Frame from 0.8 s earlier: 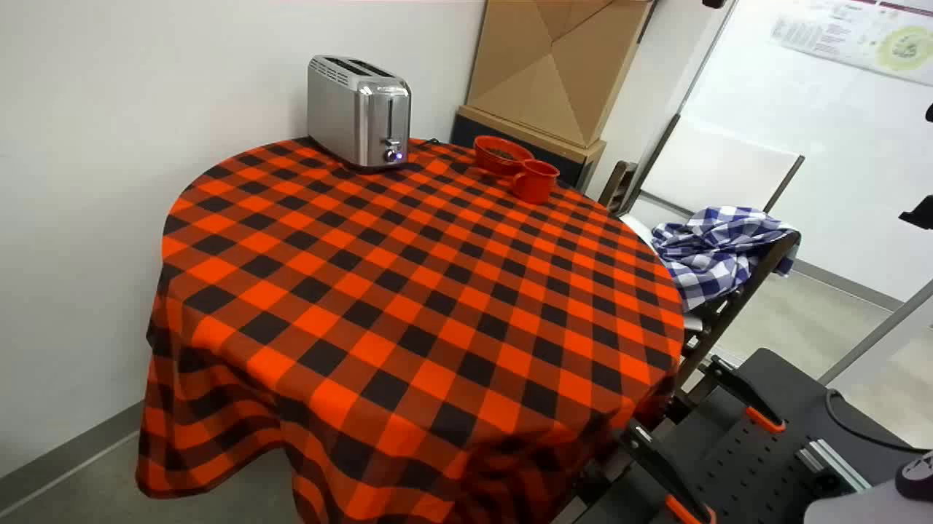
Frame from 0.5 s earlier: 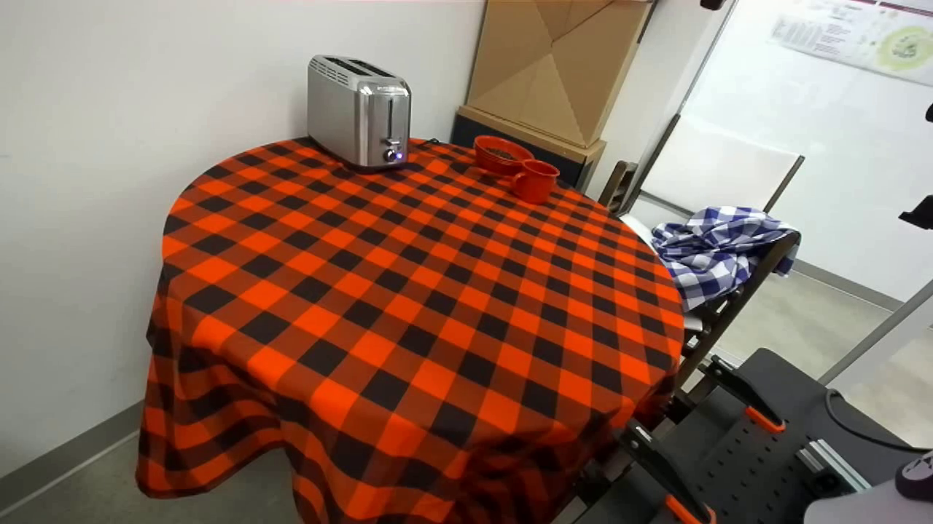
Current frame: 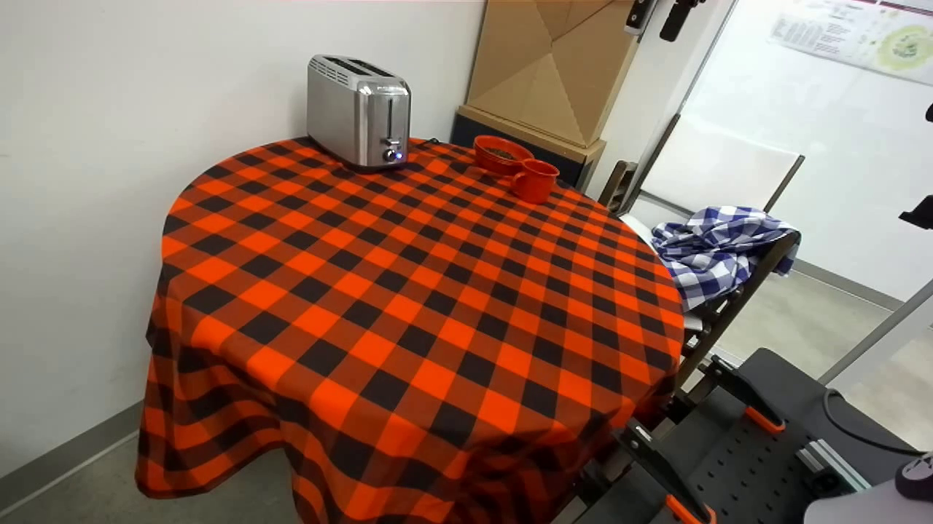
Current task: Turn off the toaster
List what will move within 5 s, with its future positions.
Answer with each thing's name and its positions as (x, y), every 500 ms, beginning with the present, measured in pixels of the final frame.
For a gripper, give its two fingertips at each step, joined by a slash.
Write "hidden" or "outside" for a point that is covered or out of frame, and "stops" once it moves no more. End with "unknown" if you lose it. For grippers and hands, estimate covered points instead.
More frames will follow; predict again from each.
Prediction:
gripper: (665, 39)/(632, 35) (590, 57)/(565, 67) (531, 66)/(507, 82) (512, 80)/(485, 89) (510, 85)/(483, 93) (493, 124)/(468, 133) (475, 141)/(451, 151) (445, 137)/(423, 150) (437, 146)/(417, 159) (432, 152)/(412, 166) (425, 143)/(405, 159)

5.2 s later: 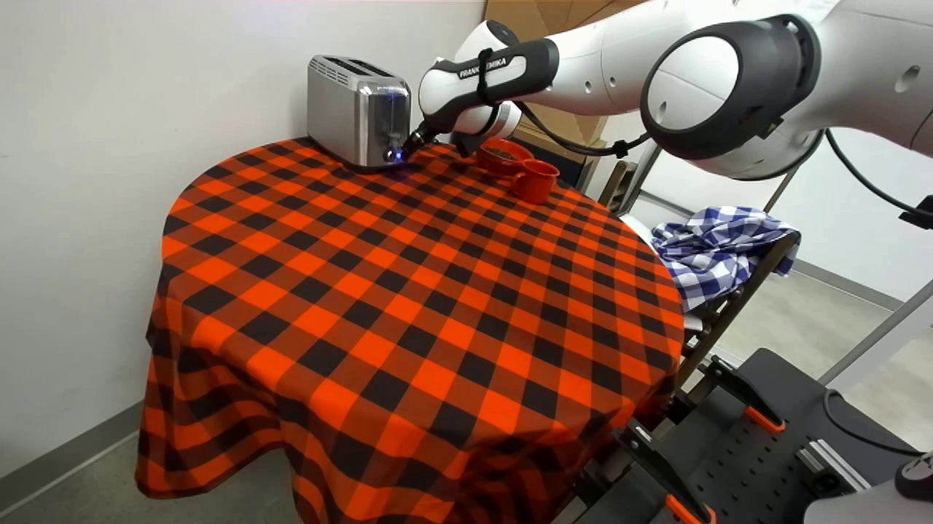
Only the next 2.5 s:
toaster lever: (391, 141) (391, 141) hidden hidden (394, 111) (394, 111)
gripper: (424, 141)/(404, 158) (425, 140)/(403, 156) (430, 146)/(407, 156) (422, 140)/(397, 145) (401, 118)/(368, 126) (395, 68)/(357, 70)

